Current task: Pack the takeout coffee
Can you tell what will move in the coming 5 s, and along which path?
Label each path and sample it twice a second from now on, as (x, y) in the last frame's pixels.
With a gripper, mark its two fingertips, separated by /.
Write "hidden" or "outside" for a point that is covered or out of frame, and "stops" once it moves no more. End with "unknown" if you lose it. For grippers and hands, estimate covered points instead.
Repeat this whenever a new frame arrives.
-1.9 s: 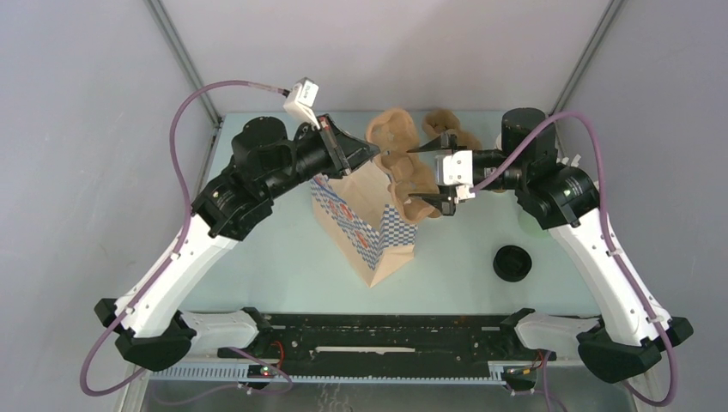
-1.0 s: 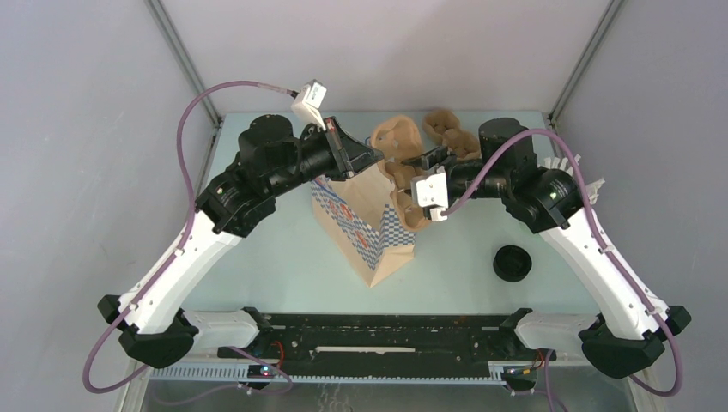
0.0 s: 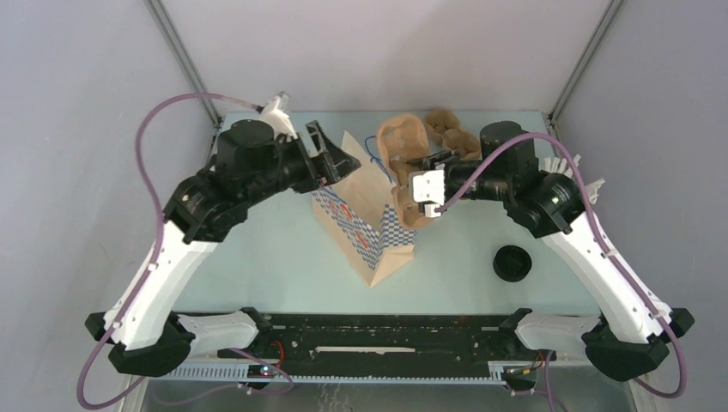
checkered paper bag with blue handles: (363, 212) (362, 210) (352, 206) (336, 207) (323, 235) (335, 241) (338, 241) (349, 238) (360, 235) (364, 234) (353, 236)
brown pulp cup carrier: (406, 171) (419, 183) (406, 182) (384, 182) (386, 225) (392, 242) (374, 233) (371, 232) (367, 231) (361, 230) (355, 239)
robot's left gripper: (333, 170)/(358, 162) (301, 193)/(326, 178) (331, 165)/(331, 165) (333, 149)/(333, 149) (350, 190)/(350, 190) (350, 188)/(350, 188) (356, 187)/(356, 187) (362, 184)/(362, 184) (364, 174)/(364, 174) (330, 175)/(330, 175) (316, 190)/(316, 190)
robot's right gripper: (407, 182)/(406, 164) (420, 195)/(423, 175) (405, 194)/(408, 174) (378, 184)/(382, 165) (382, 230)/(384, 215) (392, 248)/(392, 237) (366, 233)/(369, 225) (361, 230)/(368, 218) (375, 231)/(381, 217) (359, 235)/(364, 222) (355, 241)/(358, 226)

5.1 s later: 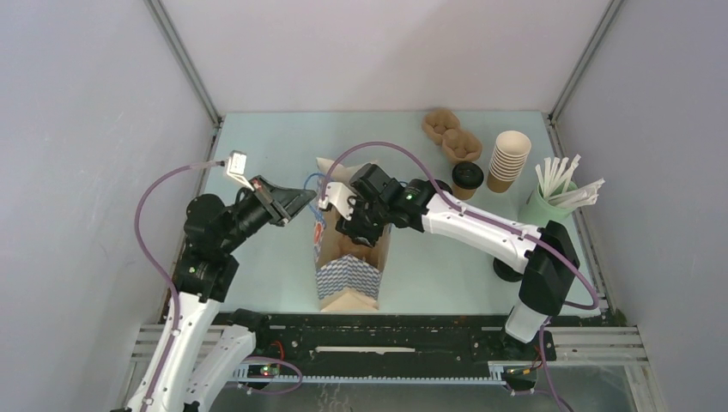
checkered paper bag with blue handles: (351, 237) (353, 239) (355, 239) (358, 239) (355, 239) (354, 238) (348, 229) (347, 189) (355, 202) (355, 209) (345, 199)
brown pulp cup carrier: (354, 240) (351, 249) (351, 251) (350, 254) (350, 254) (349, 253) (343, 244) (340, 206) (358, 217) (361, 224) (343, 217)
robot's left gripper: (314, 191)/(314, 191) (311, 197)/(311, 197) (305, 198)/(305, 198) (304, 202)/(304, 202) (279, 208)/(308, 198) (294, 195)/(331, 190) (313, 202)/(313, 202) (307, 172)/(307, 172) (301, 147)/(301, 147) (310, 171)/(310, 171) (300, 186)/(300, 186)
robot's right gripper: (354, 242)/(358, 226) (349, 244)/(353, 230) (343, 241)/(354, 212) (343, 179)/(374, 156) (369, 202)/(400, 191) (374, 197)/(379, 196) (374, 182)/(374, 182) (375, 154)/(375, 154) (367, 146)/(367, 146) (370, 159)/(370, 159) (366, 149)/(366, 149)

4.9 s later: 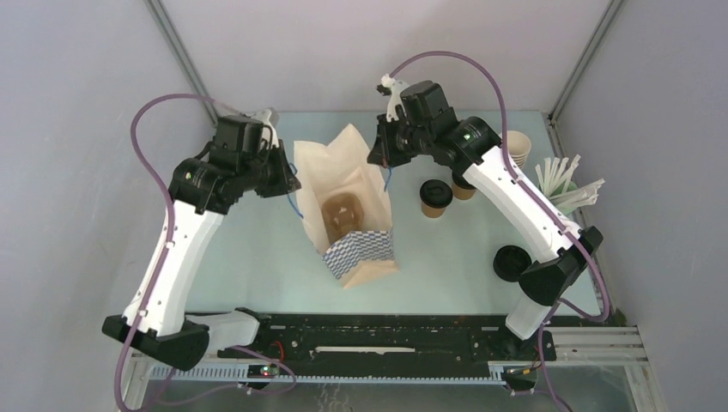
checkered paper bag with blue handles: (347, 205) (336, 174) (340, 189) (349, 207) (354, 215) (345, 231) (343, 230) (333, 225) (327, 224) stops
brown pulp cup carrier: (346, 223) (331, 189) (334, 205) (346, 224) (352, 232) (344, 248) (342, 246) (336, 240) (331, 239) stops
robot's left gripper: (298, 184)/(298, 184) (303, 176)/(303, 176) (295, 163)/(295, 163) (302, 181)/(302, 181) (263, 187)/(295, 177) (286, 162)/(319, 159) (301, 190)/(307, 191) (284, 187)/(284, 187) (279, 191)/(279, 191) stops
robot's right gripper: (371, 157)/(371, 157) (355, 139)/(355, 139) (361, 152)/(361, 152) (369, 166)/(369, 166) (362, 167)/(362, 167) (351, 182)/(351, 182) (350, 180)/(350, 180) (399, 150)/(431, 143) (422, 177)/(452, 174) (423, 187)/(452, 181) (425, 189)/(450, 184)

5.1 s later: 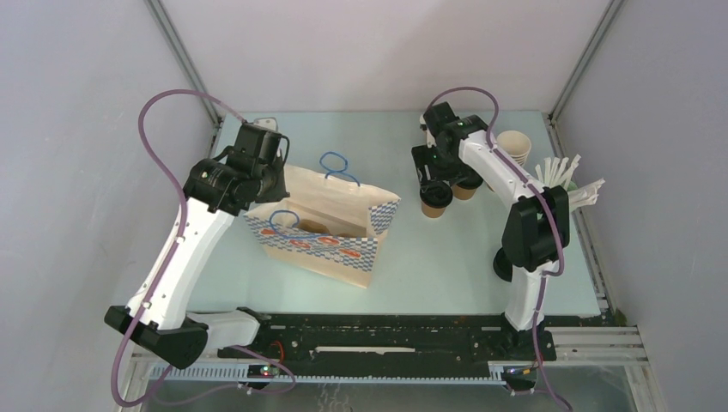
brown pulp cup carrier: (326, 239) (326, 239) (327, 238) (327, 232) (323, 222) (322, 223) (323, 222) (326, 218) (329, 213) (326, 207) (323, 206)
brown coffee cup with black lid: (435, 198) (435, 198) (435, 198) (430, 194) (397, 181) (353, 198) (328, 208) hidden hidden hidden hidden
robot's left gripper: (278, 191)/(278, 191) (278, 191)/(278, 191) (278, 191)/(278, 191) (279, 184)/(279, 184) (279, 173)/(279, 173) (276, 181)/(276, 181) (281, 182)/(281, 182) (282, 179)/(282, 179) (281, 173)/(281, 173) (285, 173)/(285, 173) (285, 181)/(285, 181)
robot's right gripper: (425, 190)/(450, 184) (426, 193)/(450, 187) (427, 193)/(450, 188) (429, 188)/(452, 182) (400, 198)/(417, 173) (330, 220)/(344, 191) (330, 223)/(343, 193) (329, 239)/(339, 210) (341, 246)/(352, 220) (340, 227)/(352, 202) (344, 226)/(354, 200)

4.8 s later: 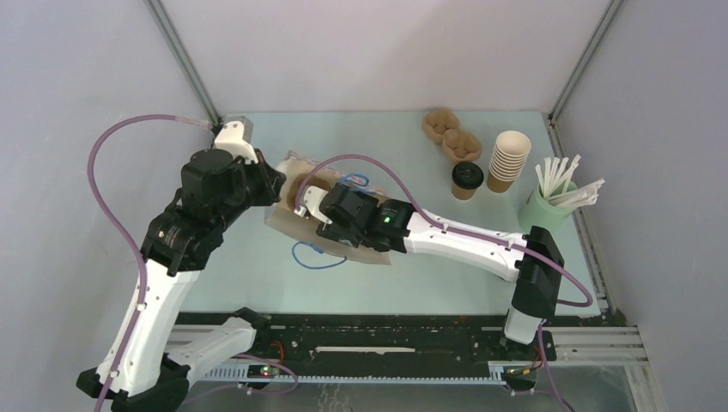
checkered paper bag with blue handles: (328, 213) (332, 212) (331, 213) (326, 225) (325, 229) (325, 228) (331, 224) (332, 225) (329, 223) (326, 220) (327, 217)
brown pulp cup carrier: (322, 205) (324, 209) (324, 213) (329, 224) (331, 228) (333, 229) (334, 227) (334, 226) (334, 226) (332, 228) (328, 235)
brown coffee cup with black lid: hidden hidden hidden hidden hidden (323, 229) (325, 227) (329, 226) (333, 226) (338, 226) (339, 224)
robot's left gripper: (284, 176)/(284, 176) (282, 189)/(282, 189) (280, 204)/(280, 204) (272, 219)/(272, 219) (271, 228)/(271, 228) (272, 228)/(272, 228) (273, 227)/(273, 227) (274, 227)/(274, 227) (275, 227)/(275, 227) (274, 217)/(274, 217) (280, 200)/(280, 200)
robot's right gripper: (348, 227)/(358, 201) (338, 222)/(348, 197) (334, 232)/(344, 207) (336, 236)/(344, 211) (336, 229)/(345, 204) (353, 235)/(361, 210) (360, 230)/(368, 205) (361, 235)/(369, 210) stops

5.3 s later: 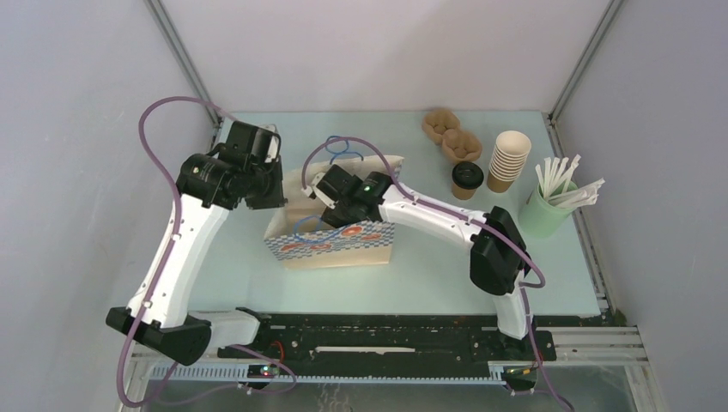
checkered paper bag with blue handles: (334, 214) (338, 208) (336, 210) (334, 212) (347, 214) (357, 201) (360, 203) (360, 205) (357, 199) (351, 194) (346, 191)
brown pulp cup carrier: (334, 237) (340, 233) (339, 233) (339, 233) (351, 232) (350, 200) (354, 202) (355, 206) (350, 208) (345, 211) (343, 211)
brown coffee cup with black lid: (339, 222) (340, 220) (344, 218) (348, 217) (348, 223) (358, 208) hidden hidden hidden (361, 204) (356, 205)
robot's left gripper: (282, 203)/(282, 203) (283, 201)/(283, 201) (280, 214)/(280, 214) (273, 216)/(283, 215) (288, 197)/(288, 197) (301, 188)/(301, 188) (304, 191)/(304, 191) (307, 194)/(307, 194) (306, 205)/(306, 205) stops
robot's right gripper: (355, 228)/(367, 206) (359, 219)/(372, 197) (354, 205)/(369, 184) (352, 211)/(368, 189) (350, 224)/(366, 202) (365, 216)/(381, 193) (369, 216)/(382, 192) (360, 222)/(372, 200) (367, 209)/(382, 187) (372, 205)/(385, 183) (364, 206)/(376, 184)

